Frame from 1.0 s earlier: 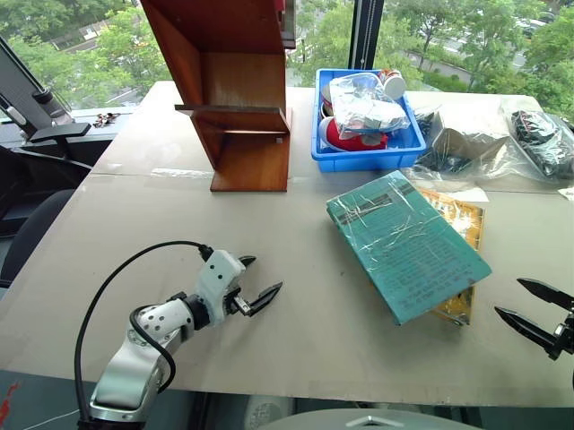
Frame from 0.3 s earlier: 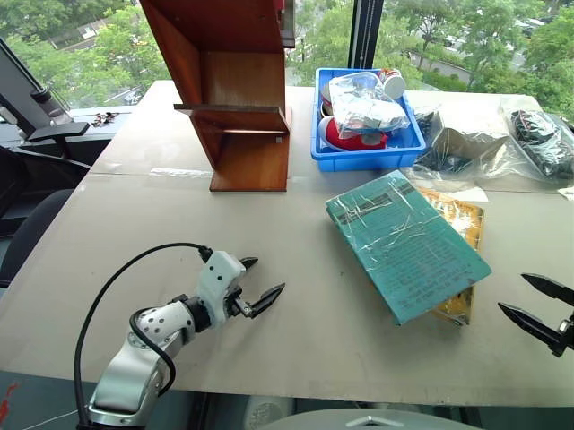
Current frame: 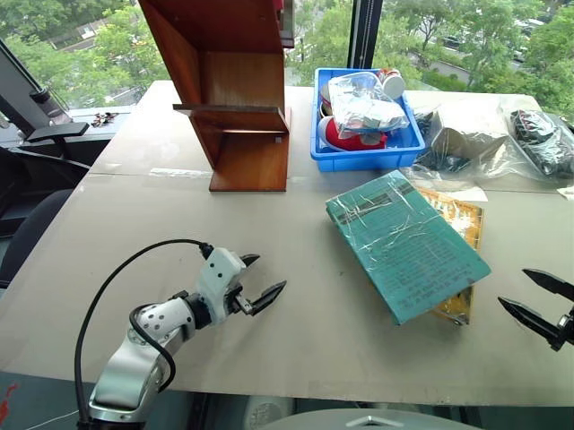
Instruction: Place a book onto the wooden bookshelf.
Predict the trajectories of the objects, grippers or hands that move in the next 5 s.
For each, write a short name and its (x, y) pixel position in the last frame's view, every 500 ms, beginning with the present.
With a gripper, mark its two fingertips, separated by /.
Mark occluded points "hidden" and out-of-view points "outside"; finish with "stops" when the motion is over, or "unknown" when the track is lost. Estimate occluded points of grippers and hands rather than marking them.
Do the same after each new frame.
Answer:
teal plastic-wrapped book: (404, 244) (404, 244) (404, 244) (377, 244) (349, 243) (349, 243) (355, 242) (354, 236) (403, 134) (395, 75) (294, 93)
yellow book with black lettering: (432, 252) (432, 252) (432, 252) (404, 245) (383, 247) stops
left gripper: (260, 256)/(287, 281) (253, 221)/(272, 258) (241, 203)/(245, 254) (245, 200)/(249, 251) (248, 201)/(256, 248) (274, 246)/(298, 256) (323, 260)/(332, 254) (321, 247)/(328, 238) (361, 176)/(366, 168) (346, 95)/(353, 82) (272, 100)/(274, 88)
right gripper: (522, 270)/(498, 297) (533, 235)/(490, 244) (508, 228)/(496, 228) (452, 241)/(449, 244) (426, 247)/(423, 251) (500, 225)/(486, 263) (512, 238)/(501, 285) (510, 235)/(496, 279) (511, 199)/(494, 242) (538, 141)/(522, 177) (526, 114)/(519, 150)

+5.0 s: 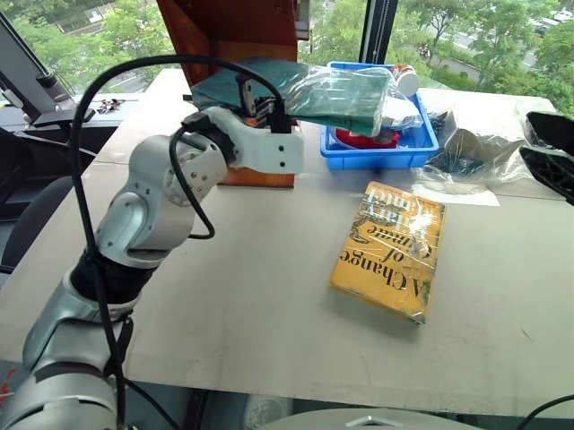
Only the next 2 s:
teal plastic-wrapped book: (294, 93) (247, 91) (243, 93) (247, 94) (248, 95)
left gripper: (272, 100)/(274, 88) (238, 98)/(239, 84) (200, 90)/(213, 75) (204, 128)/(236, 130) (265, 198)/(298, 234)
right gripper: (526, 114)/(519, 150) (519, 119)/(510, 153) (521, 121)/(510, 155) (515, 168)/(495, 199) (503, 236)/(474, 263)

